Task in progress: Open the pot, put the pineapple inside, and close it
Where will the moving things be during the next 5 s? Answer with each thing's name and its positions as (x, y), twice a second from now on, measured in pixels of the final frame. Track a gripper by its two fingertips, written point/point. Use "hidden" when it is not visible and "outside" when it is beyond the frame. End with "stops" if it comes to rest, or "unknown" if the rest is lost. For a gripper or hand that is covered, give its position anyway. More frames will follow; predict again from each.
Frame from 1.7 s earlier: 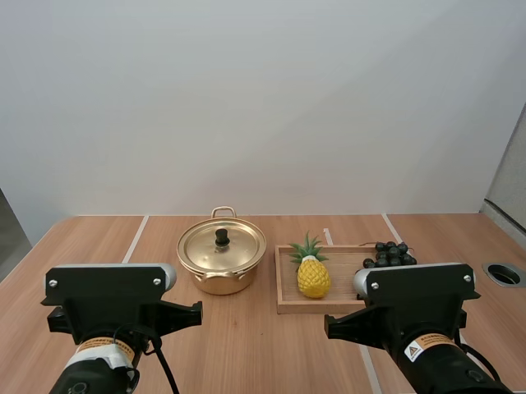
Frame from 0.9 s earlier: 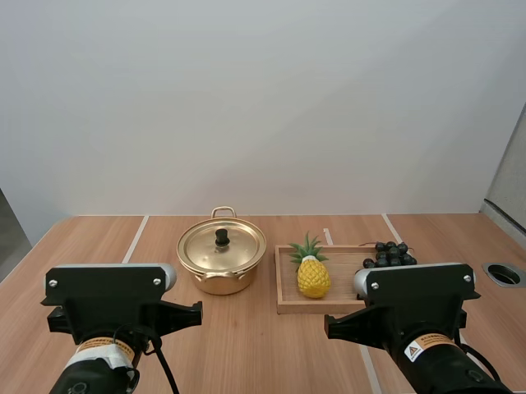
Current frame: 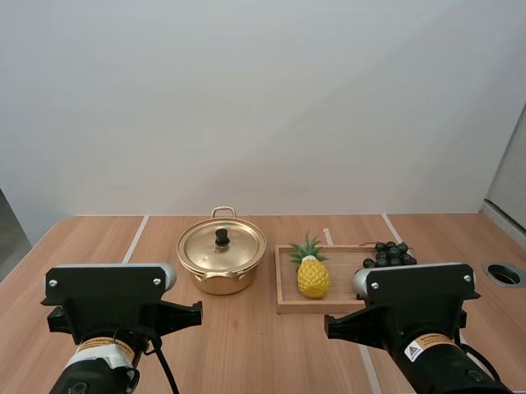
robot's left gripper: (146, 280)/(146, 280) (146, 280)/(146, 280) (147, 280)/(147, 280) (148, 274)/(148, 274) (149, 277)/(149, 277) (120, 273)/(167, 271) (108, 247)/(165, 257) (40, 83)/(131, 114) (125, 93)/(171, 127) (205, 173)/(228, 195) (211, 199)/(231, 216)
robot's right gripper: (370, 293)/(370, 293) (370, 293)/(370, 293) (368, 292)/(368, 292) (370, 293)/(370, 293) (373, 293)/(373, 293) (361, 301)/(408, 296) (373, 289)/(425, 281) (410, 180)/(480, 158) (409, 153)/(468, 128) (385, 182)/(436, 158) (382, 184)/(433, 162)

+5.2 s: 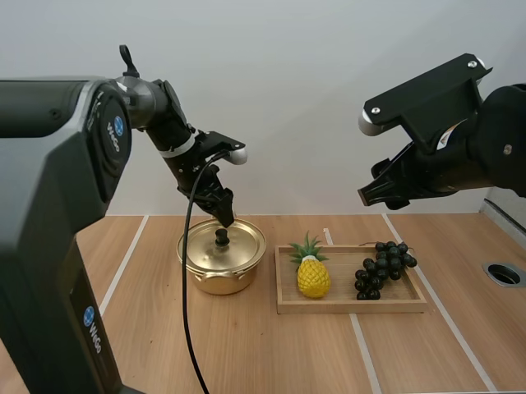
gold pot lid with black knob: (222, 245) (222, 245) (222, 245) (222, 194) (222, 143) (223, 102) hidden hidden hidden hidden hidden
yellow toy pineapple: (311, 269) (311, 269) (311, 269) (311, 269) (311, 269) (311, 269) (311, 269) (311, 269) (311, 269) (311, 269) (305, 193)
robot's left gripper: (211, 209)/(231, 225) (210, 218)/(229, 234) (209, 228)/(227, 242) (220, 230)/(228, 235) (216, 201)/(224, 206) (224, 35)/(237, 42) outside outside outside stops
robot's right gripper: (382, 184)/(433, 162) (380, 187)/(430, 165) (380, 187)/(430, 165) (380, 187)/(430, 165) (380, 187)/(429, 165) (373, 187)/(423, 167) (357, 186)/(404, 169) (305, 243)/(340, 237) (299, 270)/(332, 265) (293, 283)/(323, 278) (290, 260)/(319, 256)

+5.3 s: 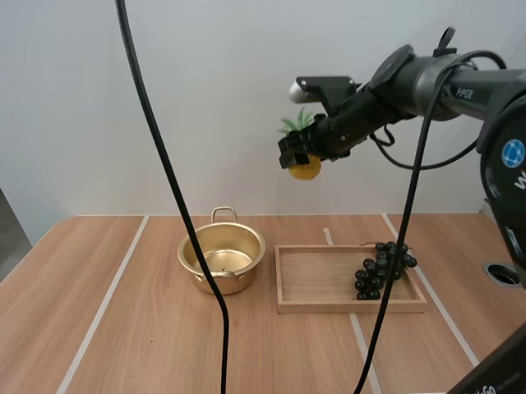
yellow toy pineapple: (302, 148) (290, 30) (219, 88) (211, 166) (203, 244) (223, 243) (227, 251) (227, 255) stops
robot's right gripper: (283, 168)/(313, 163) (271, 45)/(307, 43) (203, 103)/(231, 96) (181, 190)/(204, 181) (196, 259)/(213, 242) (223, 263)/(237, 243) (220, 268)/(236, 248) (222, 276)/(238, 257) (221, 274)/(238, 253) (214, 221)/(235, 199) (299, 93)/(336, 80)

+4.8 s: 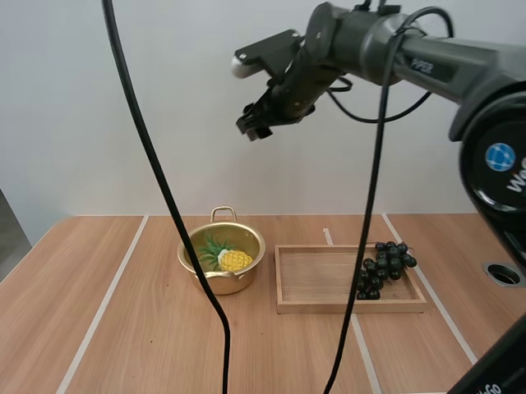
gold pot lid with black knob: hidden hidden (202, 51) (206, 134) (210, 218) (216, 241) (219, 245) stops
robot's left gripper: outside outside (198, 27)/(215, 34) (208, 142)/(220, 147) (212, 210)/(223, 215) (220, 223)/(230, 228) (221, 232)/(231, 237) (221, 230)/(231, 236) (219, 207)/(241, 224) (193, 12)/(232, 38) outside
robot's right gripper: (250, 135)/(282, 120) (350, 42)/(397, 30) outside outside outside outside outside (370, 1)/outside (370, 4)/outside (368, 0)/outside outside

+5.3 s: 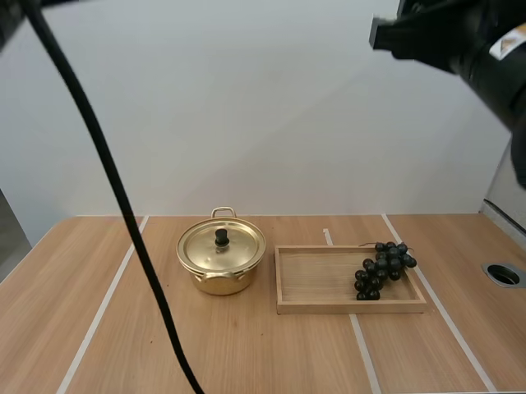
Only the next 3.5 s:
robot's left gripper: outside (88, 134)/(163, 143) (124, 196)/(185, 206) (127, 240)/(182, 242) (135, 272)/(188, 274) (126, 280)/(178, 280) (127, 281)/(178, 280) (153, 280)/(153, 280)
robot's right gripper: outside (369, 184)/(423, 181) (374, 209)/(431, 205) (357, 251)/(411, 244) (347, 278)/(397, 272) (344, 295)/(393, 288) (343, 295)/(391, 291) (358, 293)/(374, 292)

